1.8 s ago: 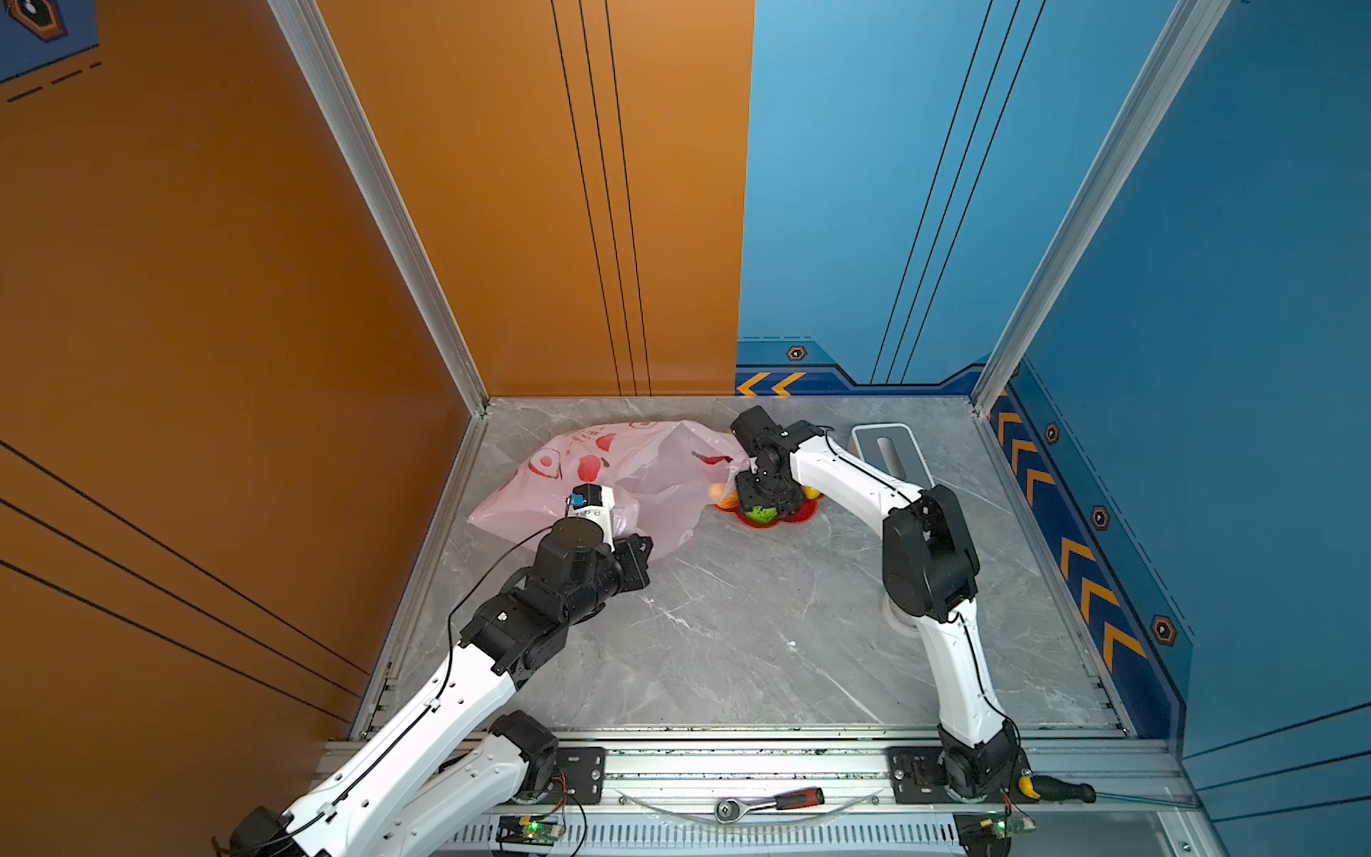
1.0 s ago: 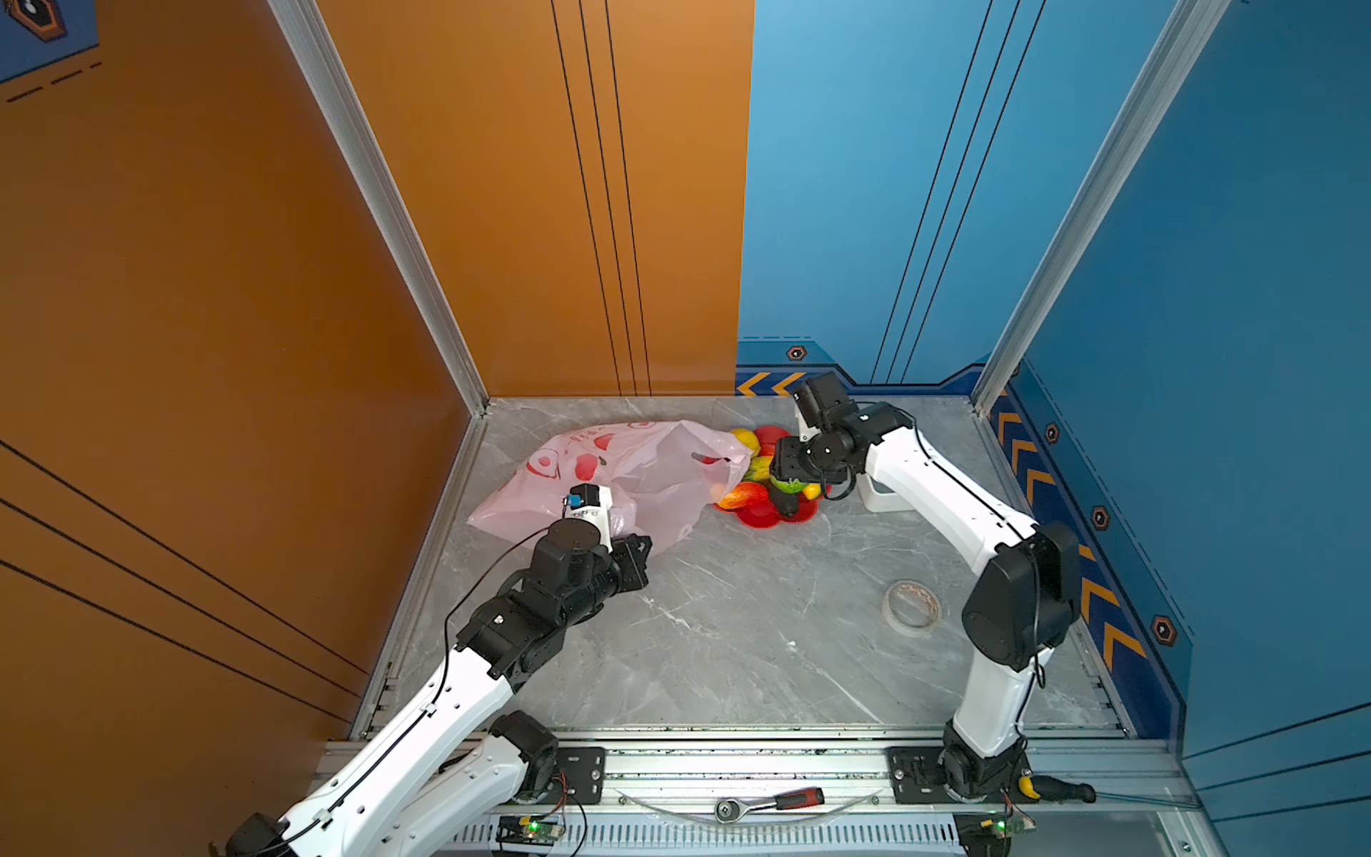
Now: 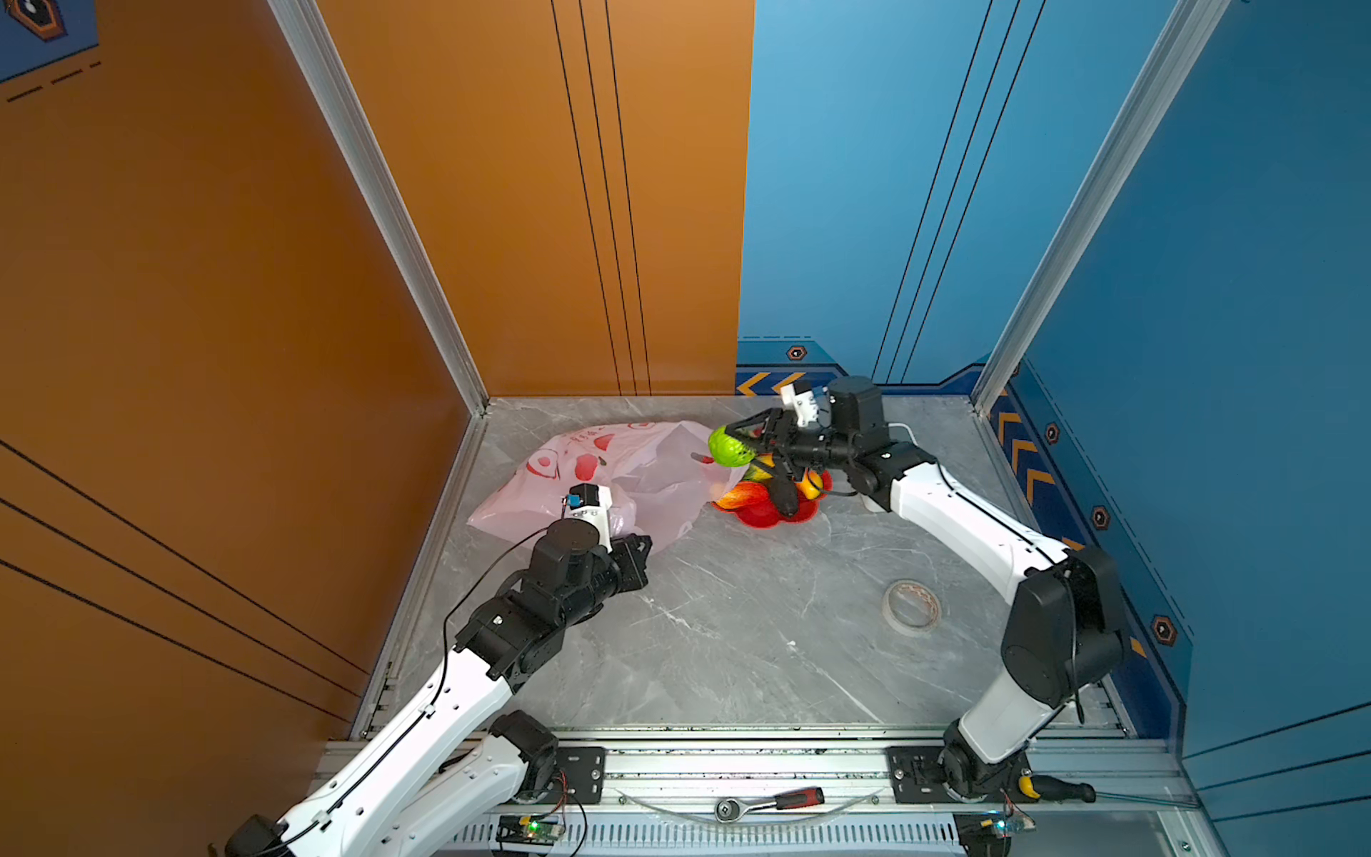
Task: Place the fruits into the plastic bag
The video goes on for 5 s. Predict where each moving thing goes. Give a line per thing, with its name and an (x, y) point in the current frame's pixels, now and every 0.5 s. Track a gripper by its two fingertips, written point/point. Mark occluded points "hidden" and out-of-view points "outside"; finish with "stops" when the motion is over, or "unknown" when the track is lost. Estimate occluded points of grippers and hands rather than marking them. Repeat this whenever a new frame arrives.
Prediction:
green fruit: (728, 446) (664, 488) (656, 503) (634, 500) stops
robot's right gripper: (729, 434)/(741, 455) (658, 476)/(679, 491) (647, 491)/(671, 506) (634, 479)/(669, 500) (638, 446)/(676, 464) (750, 405)/(793, 421) (742, 426)/(784, 437) (730, 425)/(771, 432) (730, 436)/(767, 442) stops

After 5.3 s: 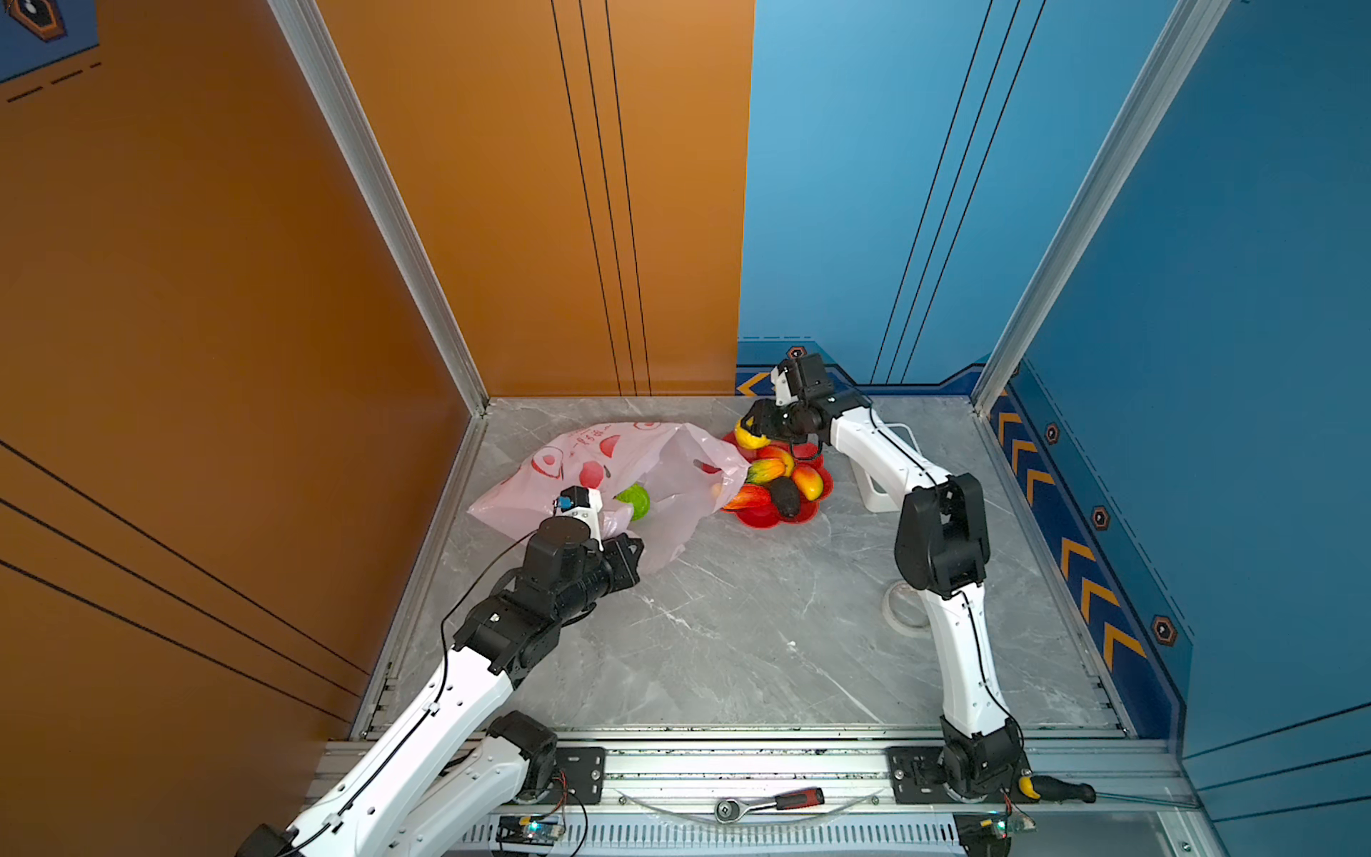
yellow lemon: (752, 433) (784, 420) (725, 448) (666, 477) (659, 489) stops
robot's right gripper: (746, 423)/(769, 428) (797, 413)/(817, 425) (722, 432)/(739, 443) (653, 484)/(671, 495) (645, 446)/(676, 470) (640, 444)/(673, 465) (689, 439)/(726, 453) (784, 455)/(835, 457) (789, 464)/(830, 461) (795, 478)/(829, 474) (797, 479)/(827, 476)

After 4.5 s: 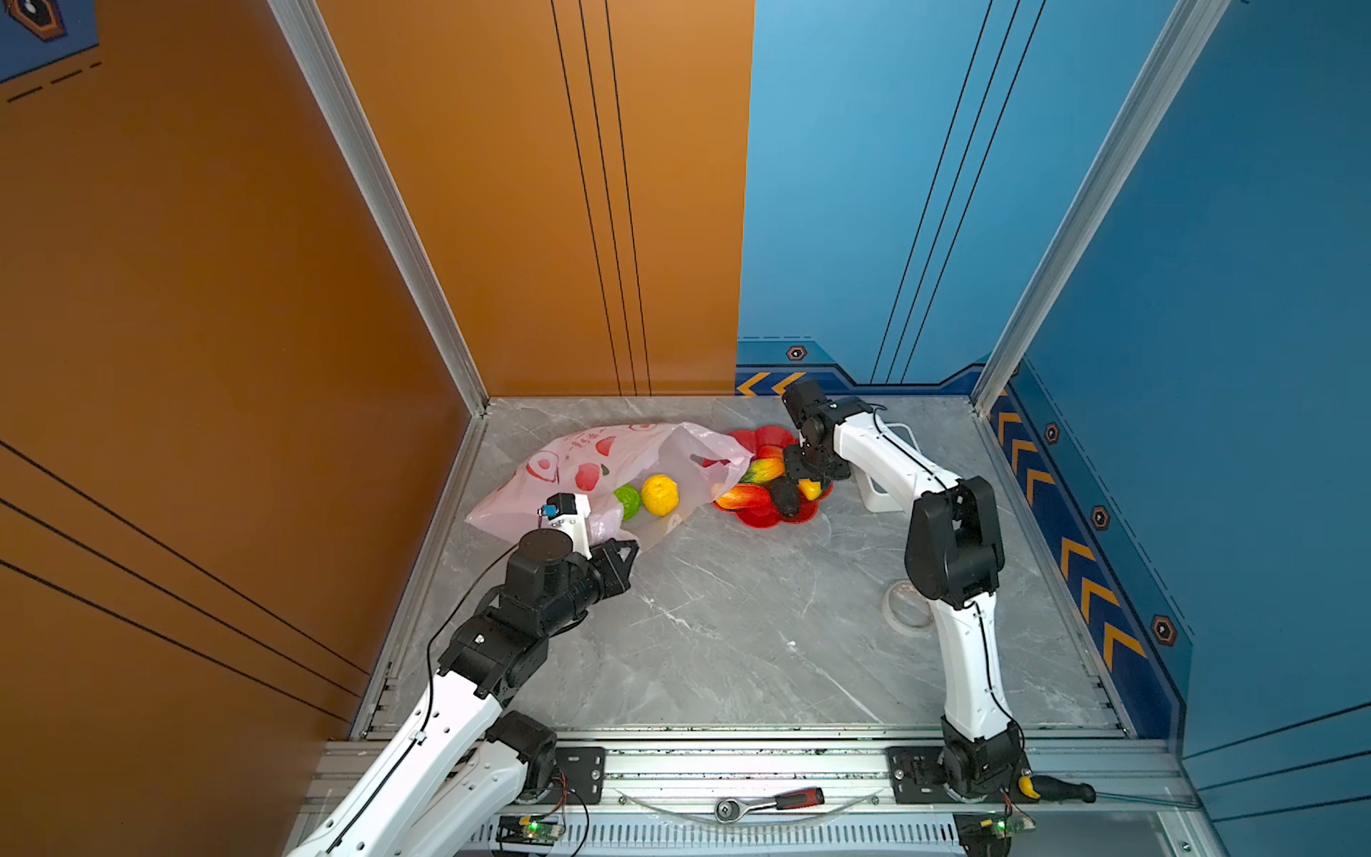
red-yellow mango: (805, 484) (805, 484) (805, 484) (805, 484) (804, 478) (803, 464) (776, 457) (716, 461) (661, 482) (632, 499) (632, 519)
robot's right gripper: (795, 478)/(829, 475) (797, 479)/(827, 476) (796, 481)/(826, 477) (797, 484)/(819, 482) (798, 482)/(817, 480) (800, 460)/(819, 461) (786, 449)/(801, 455) (693, 476)/(707, 481) (641, 499)/(654, 505) (624, 475)/(644, 488) (627, 476)/(650, 491)

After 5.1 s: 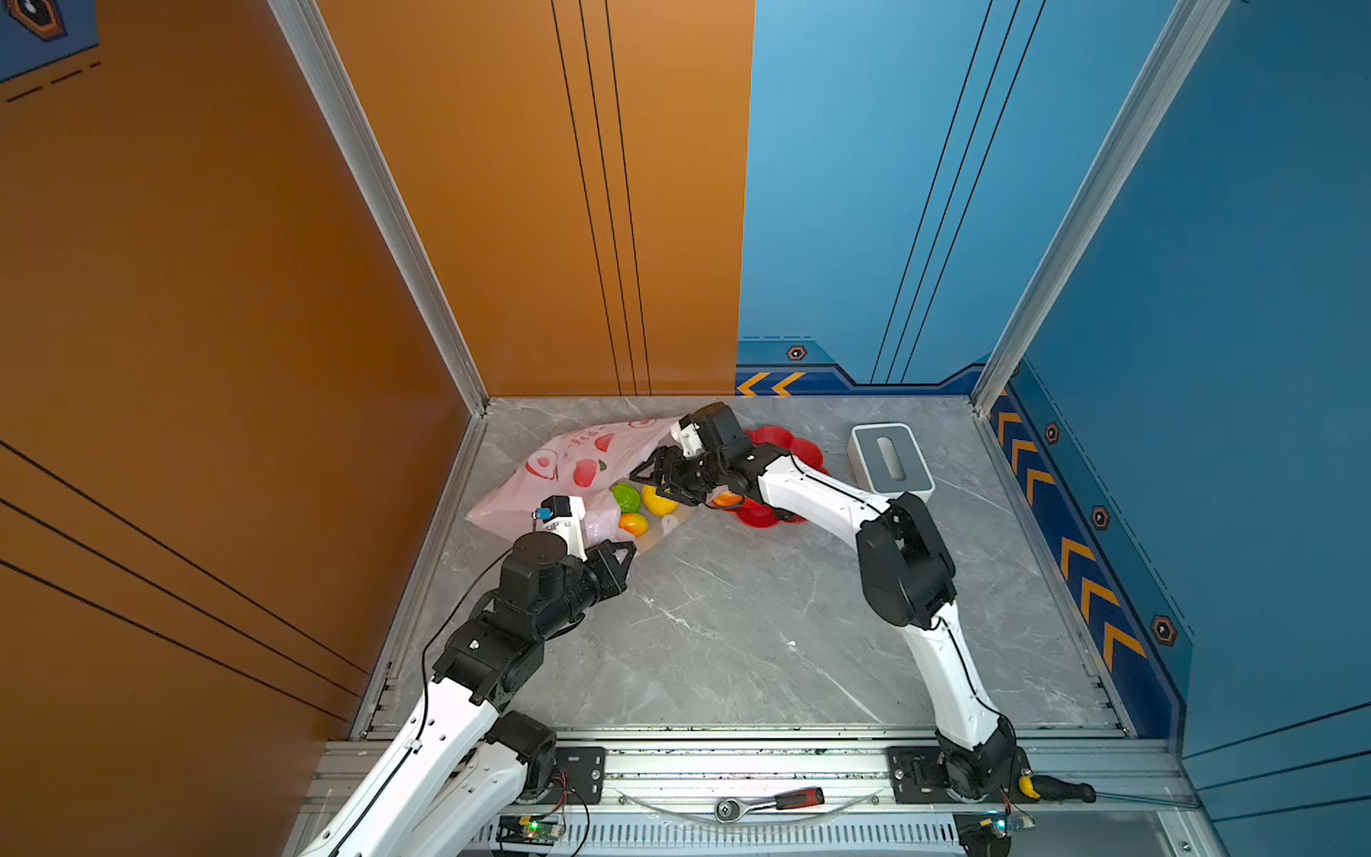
dark avocado: (780, 497) (780, 497) (780, 497) (780, 497) (780, 497) (780, 497) (782, 495) (786, 491) (799, 478) (707, 497) (645, 501)
robot's right gripper: (633, 477)/(656, 491) (685, 470)/(713, 478) (764, 477)/(802, 476) (764, 491)/(800, 488) (769, 492)/(802, 490) (768, 493)/(798, 491) (770, 499)/(796, 497) (774, 492)/(797, 491) (783, 475)/(807, 477) (693, 490)/(712, 496) (630, 495)/(648, 503)

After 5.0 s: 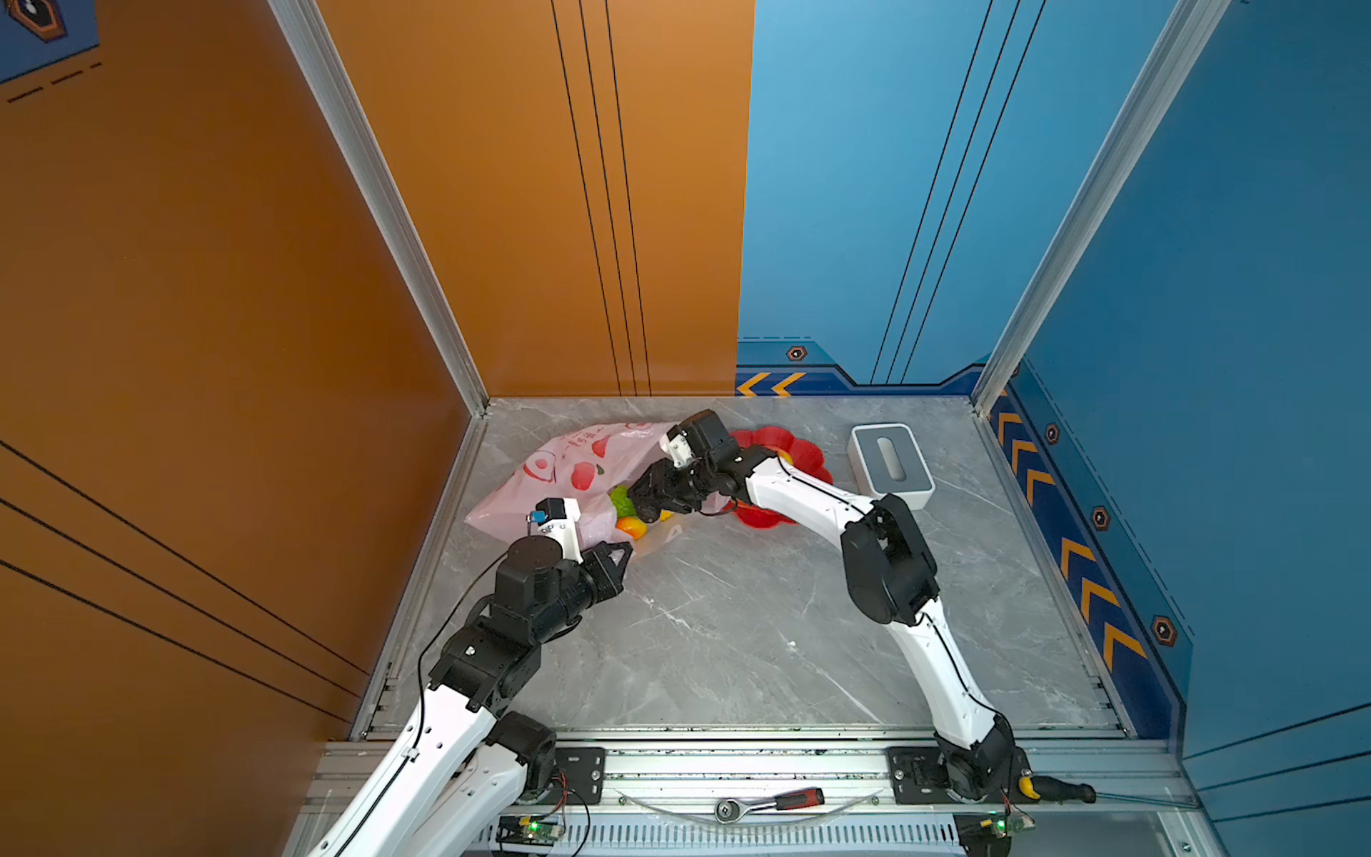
robot's right gripper: (630, 495)/(648, 503) (617, 483)/(633, 494) (626, 463)/(639, 480) (627, 451)/(641, 470) (627, 451)/(641, 470) (629, 457)/(643, 476) (631, 448)/(644, 468) (640, 466)/(653, 487) (645, 513)/(659, 535) (667, 590)/(699, 578) (749, 552)/(779, 515)

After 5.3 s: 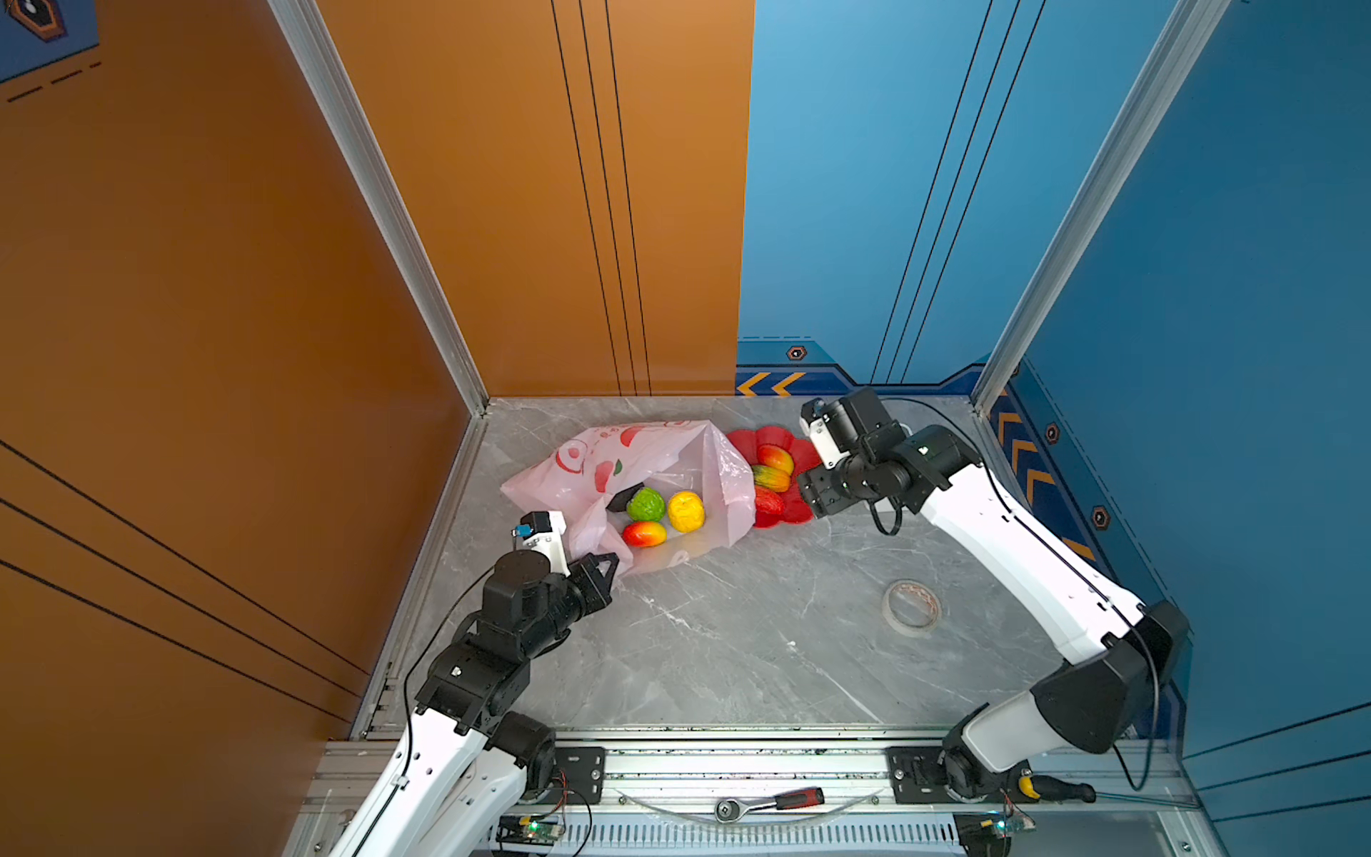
robot's right gripper: (802, 494)/(843, 474) (764, 473)/(801, 470) (756, 464)/(792, 466) (757, 453)/(791, 454) (760, 454)/(793, 453) (762, 462)/(794, 460) (765, 460)/(790, 458) (773, 442)/(797, 442) (777, 439)/(800, 444) (778, 440)/(797, 446) (737, 490)/(755, 493)

